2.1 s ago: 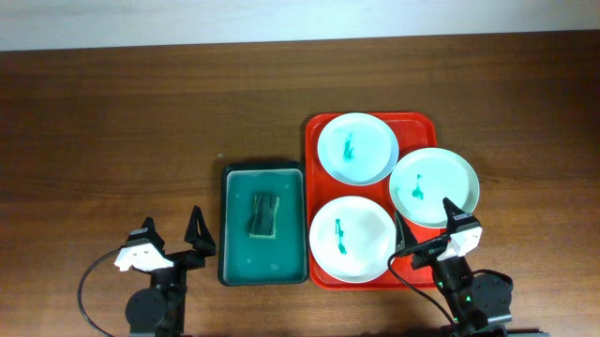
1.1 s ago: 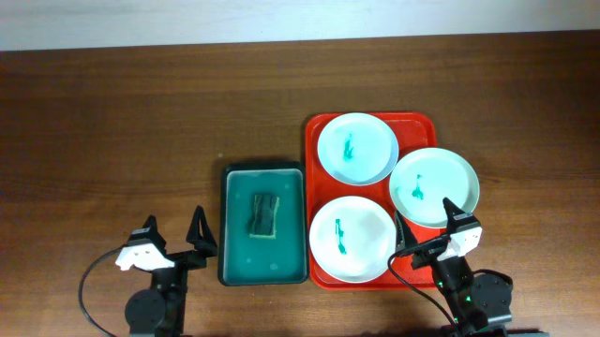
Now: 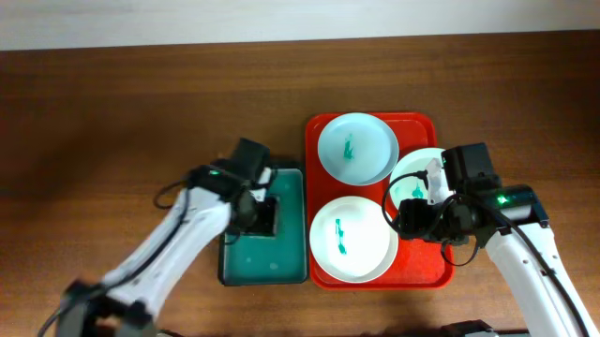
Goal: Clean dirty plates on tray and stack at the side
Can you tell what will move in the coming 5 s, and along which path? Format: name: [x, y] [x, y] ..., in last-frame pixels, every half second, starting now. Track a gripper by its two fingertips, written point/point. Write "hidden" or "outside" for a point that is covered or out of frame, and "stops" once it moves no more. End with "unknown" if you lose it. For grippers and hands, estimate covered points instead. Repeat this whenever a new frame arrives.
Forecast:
white plate: [352, 239] [352, 239] [352, 239] [352, 239] [344, 227] [359, 237] [365, 238] [366, 235] [368, 231] [368, 227] [366, 227]
green sponge: [264, 215] [270, 220] [268, 229] [265, 228] [316, 208] [349, 228] [366, 227] [365, 234] [360, 234] [342, 214] [344, 225]
robot's left gripper: [248, 222]/[273, 222] [259, 217]/[287, 217] [262, 197]/[280, 200] [265, 232]/[265, 232] [301, 197]/[301, 197] [355, 233]/[355, 233] [356, 225]/[356, 225] [348, 225]/[348, 225] [376, 247]/[376, 247] [366, 217]/[366, 217] [342, 229]/[342, 229]
robot's right gripper: [394, 225]/[422, 228] [394, 226]/[422, 230] [394, 226]/[422, 230] [396, 245]/[415, 249] [380, 231]/[380, 231] [401, 249]/[404, 250] stops

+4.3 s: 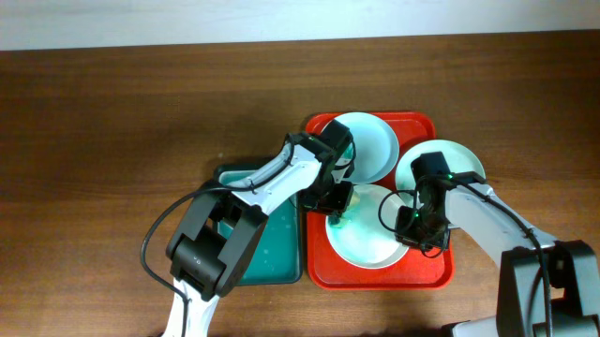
white plate: [368, 227] [367, 227] [366, 228] [365, 230] [368, 230] [369, 238] [369, 242] [372, 235] [336, 210] [256, 180] [257, 168]
green sponge: [341, 210] [343, 222] [341, 222] [336, 217] [351, 239] [290, 233] [254, 228] stops
robot's left gripper: [337, 214]/[337, 214] [360, 239]/[360, 239] [361, 216]/[361, 216] [333, 221]/[333, 221] [352, 247]/[352, 247] [248, 221]/[248, 221] [196, 195]/[247, 184] [184, 199]/[237, 189] stops
robot's right gripper: [405, 245]/[408, 246] [405, 246]/[408, 246] [404, 246]/[407, 247] [403, 246]/[406, 247] [405, 247]/[408, 248] [405, 247]/[408, 248] [411, 215]/[414, 215] [409, 237]/[416, 239] [372, 224]/[372, 224] [303, 167]/[303, 167] [306, 166]/[306, 166]

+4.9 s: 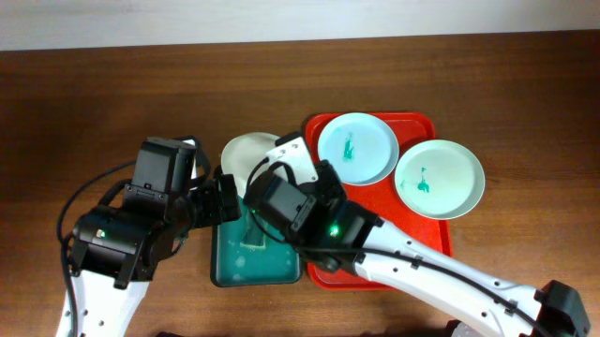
white plate: [257, 168] [261, 166] [264, 163] [265, 162] [270, 161] [315, 177] [459, 204] [535, 215] stops
pale green plate: [440, 180] [440, 180] [440, 180] [440, 180] [440, 180] [440, 180] [440, 180] [440, 180] [440, 180] [387, 217] [361, 235]
robot's left gripper: [184, 199]/[237, 189] [184, 199]/[237, 189] [184, 199]/[237, 189] [184, 199]/[237, 189] [184, 199]/[237, 190] [184, 199]/[237, 190] [183, 199]/[237, 189] [183, 199]/[237, 189] [184, 199]/[237, 189] [186, 200]/[239, 191] [252, 243]/[261, 245]
robot's right gripper: [310, 162]/[310, 162] [309, 164]/[309, 164] [307, 158]/[307, 158] [307, 158]/[307, 158] [306, 154]/[307, 154] [339, 176]/[339, 176] [572, 240]/[573, 240] [502, 158]/[524, 169] [480, 188]/[481, 188] [401, 243]/[407, 245] [408, 205]/[426, 207]

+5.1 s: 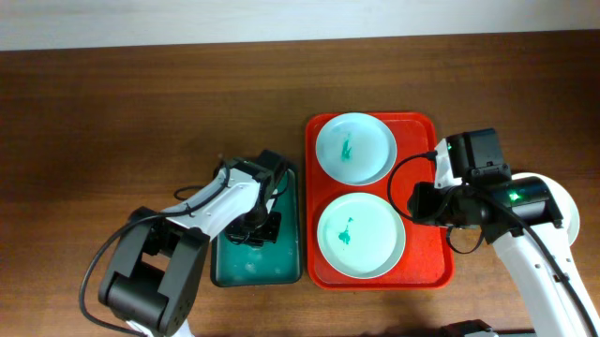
pale green plate: [361, 235] [361, 235] [361, 235] [363, 235] [361, 233] [362, 235] [361, 234] [360, 233] [360, 233] [347, 226] [273, 207]
green sponge: [256, 226] [262, 221] [255, 227] [273, 190] [351, 230] [364, 226] [350, 230] [336, 235] [257, 222] [252, 220] [252, 220]
robot's left gripper: [257, 244]/[257, 244] [262, 208]/[262, 208] [255, 228]/[255, 228] [272, 192]/[272, 192] [354, 231]/[354, 231] [370, 228]/[370, 228] [349, 220]/[349, 220] [325, 236]/[325, 236] [253, 219]/[254, 219] [191, 186]/[243, 175] [170, 197]/[224, 182]
robot's right gripper: [408, 205]/[426, 207] [409, 209]/[427, 211] [411, 218]/[429, 220] [399, 237]/[405, 238] [400, 239]/[401, 239] [401, 242]/[401, 242] [400, 242]/[400, 242] [399, 242]/[400, 243] [400, 244]/[400, 244] [397, 224]/[397, 224] [318, 195]/[318, 195]

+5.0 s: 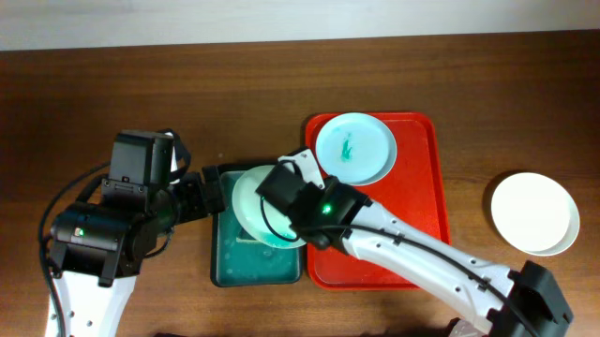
pale green plate: [273, 207] [275, 189] [273, 187] [273, 187] [276, 185] [293, 177] [441, 139] [508, 191] [536, 213] stops
light blue plate: [355, 149] [355, 149] [355, 149] [355, 149] [355, 149] [355, 149] [355, 149] [355, 149] [355, 149] [362, 160] [373, 209]
robot's right gripper: [318, 195]/[318, 195] [323, 180]/[323, 179] [315, 183]/[315, 183] [315, 183]/[315, 183] [317, 181]/[317, 181] [333, 179]/[333, 179] [478, 169]/[478, 169] [555, 252]/[556, 254] [430, 195]/[441, 197] [390, 151]/[398, 153] [460, 213]/[461, 213]

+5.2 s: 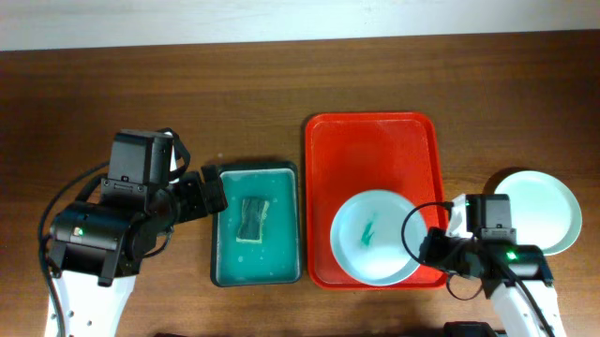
light blue plate: [378, 237] [369, 233] [369, 233] [369, 233] [369, 233] [369, 233] [369, 233] [369, 233] [369, 233] [368, 229] [366, 224]
green sponge: [252, 220] [252, 220] [253, 216] [255, 208] [252, 210] [249, 211] [248, 216] [249, 214] [255, 225] [327, 232] [366, 217]
robot's left gripper: [170, 197]/[223, 182] [170, 196]/[224, 181] [236, 227]/[250, 227] [248, 216]/[255, 216] [253, 197]/[253, 197] [248, 193]/[261, 194] [240, 201]/[260, 202] [251, 216]/[251, 216] [248, 212]/[248, 212] [356, 226]/[356, 226] [333, 210]/[333, 210]
robot's right gripper: [422, 247]/[422, 247] [406, 206]/[426, 210] [420, 212]/[443, 215] [417, 214]/[440, 218] [417, 214]/[440, 218] [417, 215]/[440, 219] [417, 216]/[440, 220] [417, 216]/[441, 220] [424, 224]/[448, 232] [409, 241]/[409, 241] [402, 240]/[402, 240]

